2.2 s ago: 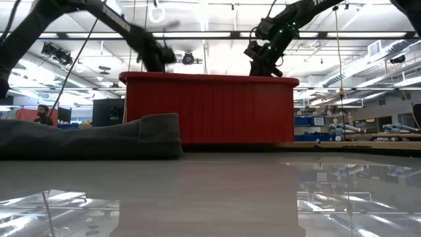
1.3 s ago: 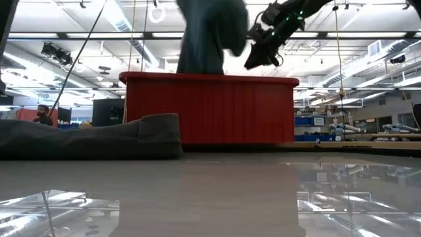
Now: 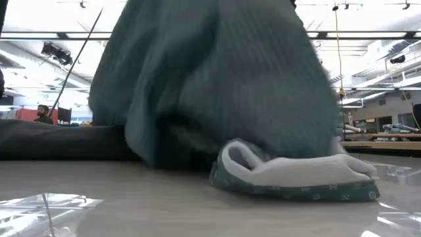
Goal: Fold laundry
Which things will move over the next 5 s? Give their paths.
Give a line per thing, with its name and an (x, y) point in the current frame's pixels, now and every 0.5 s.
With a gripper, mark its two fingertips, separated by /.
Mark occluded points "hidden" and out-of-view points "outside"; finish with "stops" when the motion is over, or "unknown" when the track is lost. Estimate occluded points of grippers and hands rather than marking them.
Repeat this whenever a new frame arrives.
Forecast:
teal patterned shirt: (220, 99) (224, 113) (227, 127) (230, 138) (230, 138) (230, 138) (234, 140) (242, 145) (243, 140) (239, 116) (243, 104)
robot's left gripper: outside (191, 40)/(192, 31) (174, 89)/(178, 86) (177, 81)/(181, 76) (167, 59)/(167, 51) (137, 74)/(133, 61) (167, 79)/(161, 66) (177, 119)/(170, 105) (183, 52)/(183, 50) outside outside
robot's right gripper: (261, 40)/(264, 43) (260, 57)/(264, 59) (243, 92)/(245, 94) (240, 81)/(242, 84) (232, 74)/(234, 79) (271, 91)/(270, 102) (278, 145)/(280, 154) (320, 149)/(321, 150) (291, 57)/(291, 58) outside outside

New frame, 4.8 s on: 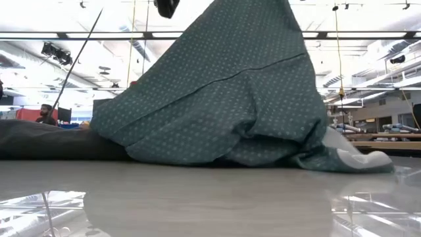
teal patterned shirt: (238, 102) (250, 107) (271, 123) (283, 138) (283, 138) (283, 137) (282, 137) (280, 137) (264, 139) (247, 142) (268, 144)
robot's left gripper: outside outside (183, 22)/(186, 7) (137, 77)/(143, 70) (141, 100)/(143, 97) (161, 87)/(161, 84) (134, 92)/(137, 83) (78, 147)/(84, 140) (89, 158)/(99, 155) (100, 147)/(110, 142) (125, 105)/(132, 99)
robot's right gripper: outside outside outside (305, 50)/(307, 61) (237, 96)/(243, 103) (297, 96)/(297, 116) (226, 100)/(233, 109) (235, 153)/(241, 157) (325, 135)/(326, 136) (272, 107)/(274, 110) (367, 133)/(365, 136)

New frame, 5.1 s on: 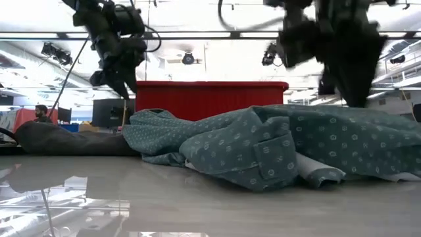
teal patterned shirt: (273, 145) (273, 145) (274, 145) (274, 145) (275, 142) (275, 137) (269, 138) stops
robot's left gripper: (128, 100)/(136, 93) (130, 96)/(137, 89) (116, 99)/(123, 94) (126, 98)/(133, 93) (124, 97)/(131, 92) (134, 91)/(142, 84) (174, 62)/(182, 47) (163, 67)/(175, 51) (193, 98)/(209, 80) (197, 82)/(212, 63) (207, 72)/(221, 51)
robot's right gripper: (359, 106)/(357, 110) (232, 125)/(235, 128) (301, 146)/(302, 147) (255, 118)/(263, 122) (274, 153)/(275, 154) (274, 56)/(274, 57) (190, 29)/(190, 29) (189, 13)/(188, 45) (236, 29)/(234, 59) (294, 38)/(279, 67) outside

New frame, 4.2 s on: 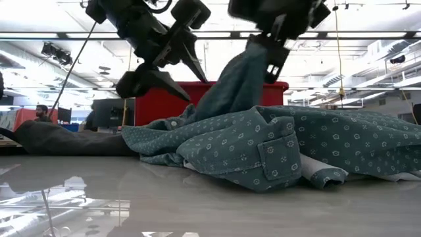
teal patterned shirt: (271, 138) (269, 139) (268, 140) (266, 140) (257, 140) (219, 138) (181, 136) (141, 137) (125, 138) (127, 132) (173, 105)
robot's left gripper: (190, 98)/(206, 80) (208, 76)/(222, 56) (203, 71)/(218, 49) (198, 86)/(214, 65) (192, 129)/(207, 122) (178, 77)/(178, 76) (61, 7)/(61, 7) outside outside outside outside
robot's right gripper: (270, 9)/(256, 50) (244, 6)/(232, 37) (235, 7)/(226, 36) (256, 78)/(256, 90) (260, 80)/(260, 92) (267, 86)/(267, 97) (232, 73)/(233, 83) (201, 132)/(205, 133) (169, 140)/(174, 143) (200, 148)/(200, 148) outside

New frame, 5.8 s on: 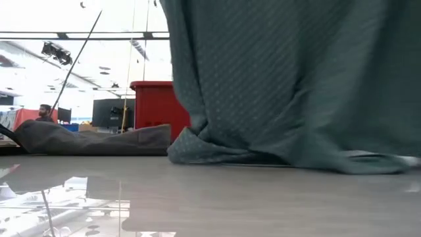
teal patterned shirt: (293, 79) (286, 107) (273, 129) (257, 145) (247, 155) (247, 155) (247, 155) (257, 160) (260, 161) stops
robot's left gripper: outside outside outside (100, 81)/(103, 83) (100, 90)/(105, 93) (174, 60)/(176, 53) (189, 94)/(189, 87) outside (108, 6)/(108, 5) (158, 49)/(158, 49) (133, 65)/(133, 65)
robot's right gripper: outside outside (285, 25)/(285, 25) (257, 104)/(261, 104) (262, 85)/(271, 93) (348, 112)/(354, 119) (413, 160)/(412, 161) outside (394, 118)/(393, 119) (304, 131)/(306, 138) outside

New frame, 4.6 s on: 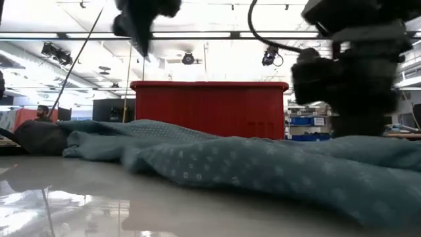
teal patterned shirt: (262, 163) (262, 163) (263, 162) (263, 161) (263, 162) (263, 163) (263, 163) (263, 161) (226, 149) (215, 154) (212, 164)
robot's left gripper: (145, 54)/(145, 54) (140, 69)/(140, 68) (121, 113)/(121, 113) (90, 152)/(91, 152) (103, 122)/(103, 122) (87, 107)/(95, 97) (74, 136)/(88, 126) (78, 108)/(78, 107) (16, 50)/(16, 49) outside (81, 58)/(89, 46)
robot's right gripper: (352, 166)/(352, 172) outside (321, 77)/(323, 81) (330, 134)/(333, 137) (405, 139)/(408, 141) (343, 95)/(345, 98) (407, 101)/outside outside outside outside outside

